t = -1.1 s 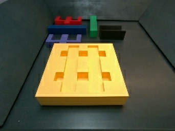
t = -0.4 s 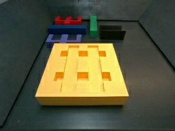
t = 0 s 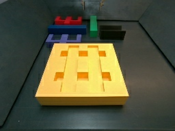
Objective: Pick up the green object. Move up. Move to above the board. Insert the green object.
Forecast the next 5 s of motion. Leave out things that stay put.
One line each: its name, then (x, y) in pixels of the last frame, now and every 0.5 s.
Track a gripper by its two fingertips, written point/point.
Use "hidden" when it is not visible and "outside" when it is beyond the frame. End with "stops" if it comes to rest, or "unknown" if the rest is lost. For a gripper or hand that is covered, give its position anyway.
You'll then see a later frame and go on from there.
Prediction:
green rectangular bar: (94, 26) (94, 26) (94, 26) (92, 26) (92, 26) (92, 26) (93, 19) (94, 4) hidden hidden hidden
white robot gripper: (84, 10)/(100, 10) (86, 18)/(101, 19) (86, 24)/(101, 25) (88, 24)/(97, 24) (89, 23)/(96, 24) (89, 23)/(97, 23) (90, 16)/(97, 17) (90, 1)/(98, 1) outside outside outside

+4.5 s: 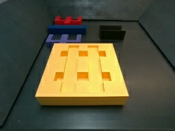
green rectangular bar: hidden hidden hidden hidden hidden (74, 40) (71, 47) (68, 55) (68, 60) (69, 64) (70, 65)
white robot gripper: outside outside outside outside outside (66, 34)/(84, 35) (64, 42)/(81, 43) (62, 50)/(77, 51) (62, 55)/(76, 56) (63, 58)/(77, 59) (64, 59)/(78, 60)

